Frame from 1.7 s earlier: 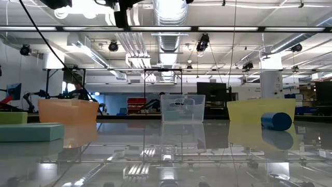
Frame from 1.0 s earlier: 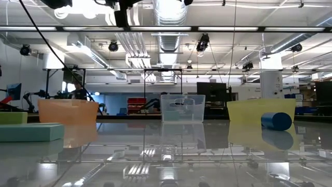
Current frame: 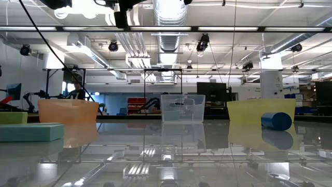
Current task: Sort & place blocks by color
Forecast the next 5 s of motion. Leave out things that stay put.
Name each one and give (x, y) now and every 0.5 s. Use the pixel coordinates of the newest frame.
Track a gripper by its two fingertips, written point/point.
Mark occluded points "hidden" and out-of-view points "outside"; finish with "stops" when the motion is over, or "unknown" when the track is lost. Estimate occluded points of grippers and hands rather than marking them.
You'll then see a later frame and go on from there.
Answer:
robot's left gripper: outside outside (149, 2)/outside (150, 3)/outside (150, 4)/outside (150, 12)/outside (133, 38)/(141, 13) (76, 45)/(89, 18) (65, 39)/(77, 9) (39, 35)/outside outside
robot's right gripper: outside outside (187, 24)/(192, 31) (244, 82)/(252, 83) (260, 102)/(269, 102) (248, 95)/(260, 97) (233, 69)/(243, 76) (232, 51)/(242, 62) (240, 29)/(244, 44) (217, 21)/(221, 35) (209, 31)/(214, 44)

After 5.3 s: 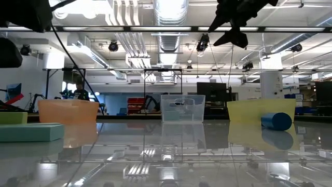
lime green block: (12, 121) (12, 121) (12, 121) (12, 121) (13, 121) (14, 121) (16, 103) (30, 95) (51, 96) (73, 97) (72, 106)
robot's left gripper: outside outside outside (30, 90)/(12, 85) (25, 105)/(7, 104) (12, 114)/outside (8, 103)/outside (84, 46)/(86, 40) (84, 69)/(89, 68) (72, 93)/(77, 93) (68, 98)/(73, 100)

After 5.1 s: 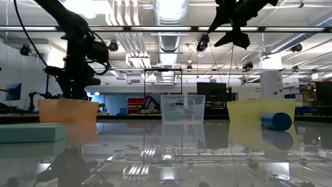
long blue cylinder: (276, 121) (276, 121) (276, 121) (276, 121) (276, 121) (276, 121) (276, 121) (276, 121) (272, 117) (248, 77) (243, 68)
robot's left gripper: (67, 99)/(72, 100) (66, 99)/(72, 101) (68, 98)/(74, 100) (70, 95)/(79, 97) (91, 69)/(100, 65) (121, 32)/(127, 22) (124, 30)/(130, 20) (124, 31)/(130, 21) stops
robot's right gripper: (208, 33)/(214, 46) (208, 33)/(214, 46) (208, 33)/(214, 46) (208, 33)/(214, 46) (222, 34)/(234, 48) (255, 58)/(276, 65) (259, 98)/(280, 98) (265, 118)/(287, 119) (267, 125)/(280, 127) (245, 70)/(254, 75) (230, 64)/(236, 67)

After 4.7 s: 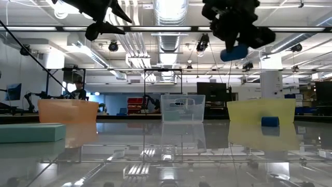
long blue cylinder: (234, 53) (249, 78) (251, 98) (249, 113) (246, 117) stops
flat teal block: (35, 129) (35, 129) (35, 129) (35, 129) (35, 129) (35, 129) (35, 129) (35, 129) (36, 129) (47, 112) (72, 70)
robot's left gripper: (125, 33)/(131, 23) (125, 33)/(131, 23) (125, 33)/(131, 23) (125, 33)/(131, 23) (130, 27)/(135, 15) (85, 52)/(92, 36) (44, 108)/(47, 100) (47, 121)/(50, 118) (47, 133)/(51, 130) (47, 132)/(49, 131) (69, 80)/(71, 75)
robot's right gripper: (229, 55)/(236, 59) (243, 79)/(248, 81) (249, 101)/(254, 103) (241, 101)/(250, 104) (230, 83)/(237, 87) (227, 61)/(234, 65) (224, 60)/(230, 64) (224, 60)/(230, 64) (224, 61)/(231, 64) (221, 57)/(227, 61) (201, 17)/(205, 23)

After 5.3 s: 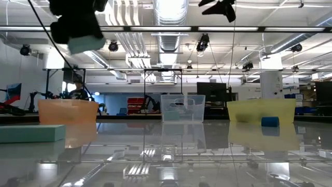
flat teal block: (87, 44) hidden hidden hidden hidden hidden hidden (185, 71) (183, 108) (185, 112) (185, 115)
robot's left gripper: (98, 47)/(101, 39) (136, 9)/outside outside outside outside outside outside outside outside (133, 3)/outside (127, 29)/(133, 12)
robot's right gripper: (199, 5)/(202, 13) outside/(198, 4) outside outside outside outside outside/(166, 2) (185, 72)/(189, 76) (185, 105)/(191, 107) (184, 103)/(191, 105) (181, 66)/(186, 70)

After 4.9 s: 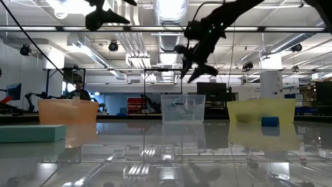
long teal block: (32, 133) (32, 133) (32, 133) (32, 133) (32, 133) (32, 133) (29, 130) (67, 80) (119, 15) hidden hidden
robot's left gripper: (130, 22)/(136, 6) (119, 40)/(122, 18) (68, 68)/(55, 40) (26, 91)/outside (57, 106)/(33, 99) (54, 121)/(27, 119) (40, 135)/(26, 136) (58, 75)/(50, 68) (134, 5)/outside outside outside
robot's right gripper: (182, 78)/(188, 82) (184, 13)/(186, 18) outside (202, 5)/(203, 8) (201, 10)/(202, 13) (201, 10)/(202, 14) (202, 11)/(202, 14) (190, 6)/(191, 9) outside outside outside

